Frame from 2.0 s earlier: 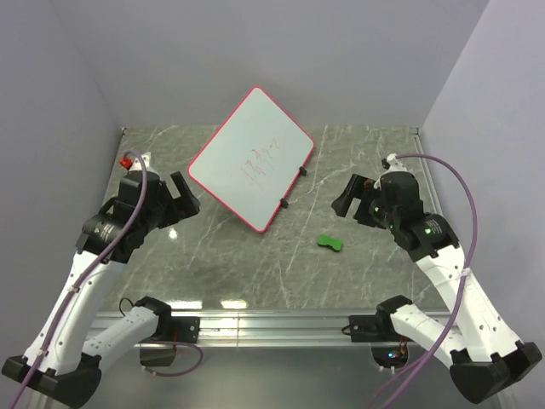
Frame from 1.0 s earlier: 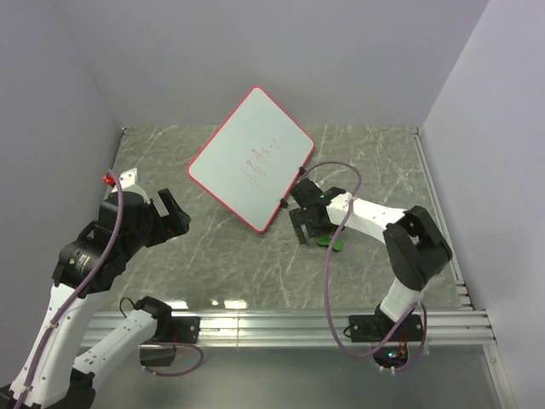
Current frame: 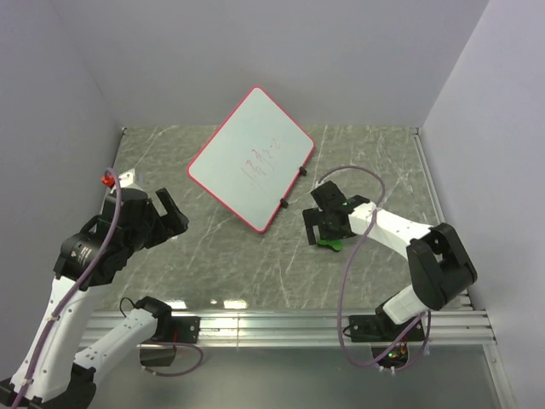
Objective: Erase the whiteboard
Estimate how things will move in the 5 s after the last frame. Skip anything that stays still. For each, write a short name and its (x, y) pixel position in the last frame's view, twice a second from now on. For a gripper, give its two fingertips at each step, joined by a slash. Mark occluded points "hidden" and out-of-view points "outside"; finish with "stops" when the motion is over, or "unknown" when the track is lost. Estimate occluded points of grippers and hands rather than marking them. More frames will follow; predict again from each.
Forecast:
green bone-shaped eraser: (330, 243) (331, 241) (331, 239) (330, 239) (329, 237) (330, 238) (331, 239) (332, 239) (331, 238) (328, 234) (313, 212)
robot's right gripper: (315, 241)/(341, 237) (323, 248)/(350, 244) (328, 229)/(354, 228) (317, 234)/(344, 236) (319, 238)/(334, 242) (320, 238)/(339, 243) (318, 227)/(337, 233) (320, 236)/(338, 242) (325, 237)/(337, 241) (327, 236)/(336, 239) (305, 205)/(313, 208)

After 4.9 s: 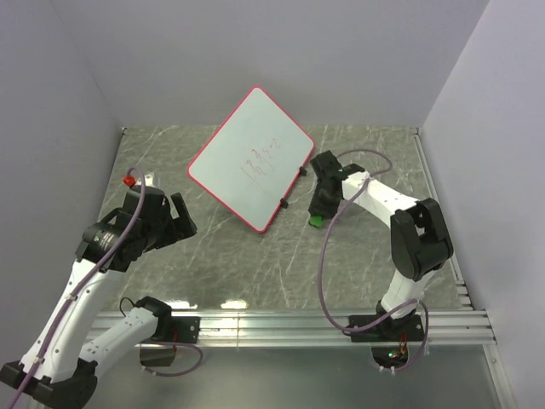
green bone-shaped eraser: (318, 216) (275, 181) (256, 168) (260, 160) (263, 165) (260, 156) (242, 159) (244, 170) (255, 190) (258, 194) (253, 186)
robot's left gripper: (165, 237)/(194, 226) (173, 215)/(199, 204) (173, 159)/(197, 151) (184, 147)/(205, 143) (194, 160)/(206, 157) (207, 167)/(210, 166) stops
robot's right gripper: (314, 216)/(322, 218) (256, 161)/(262, 164) (250, 166)/(257, 168) (254, 157)/(261, 160) (258, 162)/(265, 164) (255, 154)/(262, 156) (237, 158)/(244, 160) (237, 166)/(244, 168) (251, 189)/(258, 191) (254, 193)/(259, 196) (250, 186)/(256, 190)

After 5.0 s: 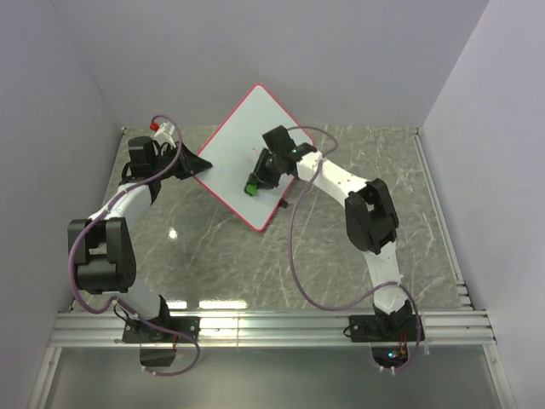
red-framed whiteboard: (254, 157) (252, 158) (253, 157) (253, 157) (253, 158) (253, 158) (249, 158) (246, 159) (245, 160) (250, 158) (267, 153)
green bone-shaped eraser: (253, 186) (248, 151) (258, 175) (255, 173) (259, 146) (272, 182) (265, 166) (272, 141) (259, 167) (260, 156) (276, 156)
robot's left gripper: (210, 165)/(211, 165) (211, 170)/(212, 169) (212, 169)/(213, 168) (212, 168)/(213, 167) (213, 172)/(215, 171) (214, 172)/(216, 172) (213, 174)/(215, 173) (217, 184)/(219, 184) (218, 190)/(220, 189) (224, 190)/(226, 189) (242, 183)/(246, 183)
robot's right gripper: (248, 184)/(254, 188) (243, 149)/(248, 153) (260, 180)/(265, 184) (248, 172)/(254, 176) (253, 143)/(258, 148) (269, 184)/(274, 188) (260, 166)/(264, 171) (269, 137)/(271, 143) (256, 166)/(260, 170) (249, 151)/(254, 156) (271, 156)/(277, 160)

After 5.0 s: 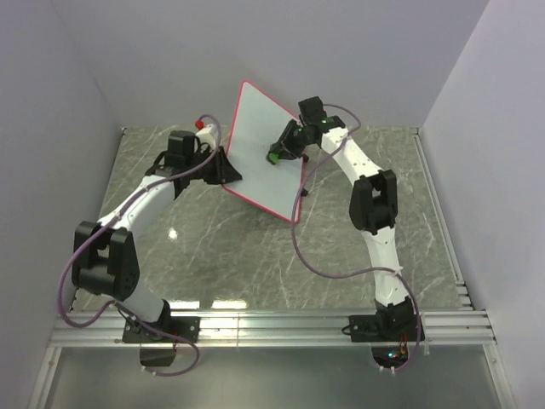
red-framed whiteboard: (266, 153) (285, 162) (267, 173) (266, 177) (266, 181) (281, 161) (278, 165) (249, 177) (244, 179) stops
green bone-shaped eraser: (274, 155) (292, 165) (280, 144) (271, 157) (271, 163) (295, 151) (302, 160) (285, 206) (275, 212) (287, 176) (285, 162)
robot's left gripper: (240, 183)/(243, 183) (266, 209)/(271, 211) (275, 284)/(275, 284) (269, 243)/(270, 243) (221, 203)/(234, 200) (199, 206)/(211, 195) (217, 191)/(227, 181) (204, 180)/(215, 170) (186, 178)/(197, 169) (198, 161)/(206, 154) (213, 145)/(221, 141)
robot's right gripper: (269, 154)/(274, 158) (288, 164)/(294, 168) (277, 139)/(281, 143) (266, 156)/(271, 160) (264, 163)/(269, 166) (282, 150)/(286, 154) (302, 157)/(306, 161) (278, 208)/(284, 211) (267, 224)/(274, 227) (284, 164)/(289, 168) (283, 167)/(289, 171)

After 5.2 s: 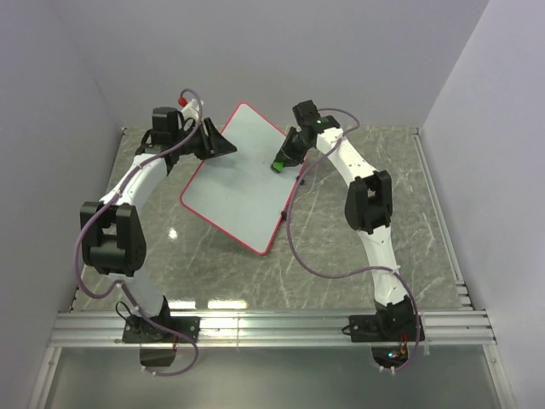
red-framed whiteboard: (244, 179) (249, 176) (259, 173) (257, 173) (252, 174) (249, 173) (251, 175) (253, 177) (254, 177) stops
green bone-shaped eraser: (279, 164) (263, 145) (265, 152) (271, 166) (269, 176) (258, 168) (269, 158) (277, 149) (268, 151) (275, 156) (293, 162)
robot's left gripper: (228, 151)/(235, 148) (232, 161)/(237, 159) (224, 149)/(231, 146) (208, 147)/(216, 142) (229, 152)/(231, 151) (230, 152)/(232, 150) (238, 156)/(241, 155) (241, 155)/(243, 154) (240, 155)/(243, 155) (245, 156)/(247, 156) (247, 157)/(250, 156)
robot's right gripper: (277, 161)/(282, 165) (259, 143)/(262, 148) (260, 152)/(264, 156) (266, 165)/(271, 169) (263, 179)/(267, 183) (252, 167)/(257, 171) (269, 150)/(273, 155) (273, 149)/(277, 154) (255, 152)/(260, 156) (274, 154)/(279, 159) (289, 163)/(294, 167)

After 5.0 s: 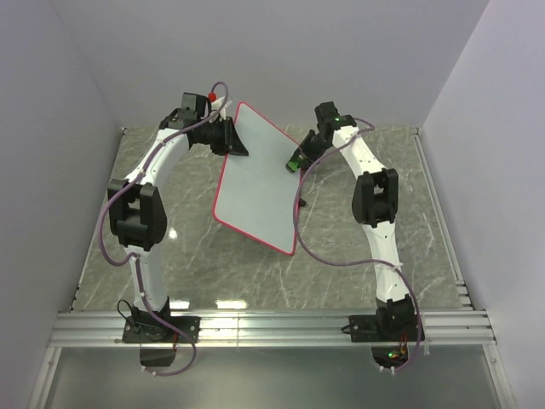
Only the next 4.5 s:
red-framed whiteboard: (258, 179) (259, 179) (265, 183) (278, 187) (285, 187) stops
green bone-shaped eraser: (295, 163) (264, 145) (280, 157) (295, 162) (306, 161) (331, 180) (359, 209) stops
robot's left gripper: (247, 157)/(250, 156) (247, 158)/(250, 158) (246, 158)/(250, 157) (248, 175)/(269, 174) (216, 150)/(240, 146) (191, 145)/(218, 139) (180, 170)/(206, 162) (181, 165)/(207, 156) (188, 164)/(213, 155) (186, 164)/(211, 156)
robot's right gripper: (290, 163)/(294, 168) (259, 144)/(262, 149) (277, 158)/(281, 163) (293, 159)/(298, 164) (299, 159)/(304, 164) (342, 180)/(347, 185) (350, 203)/(371, 218) (363, 157)/(388, 173) (362, 175)/(387, 186) (353, 175)/(375, 186)

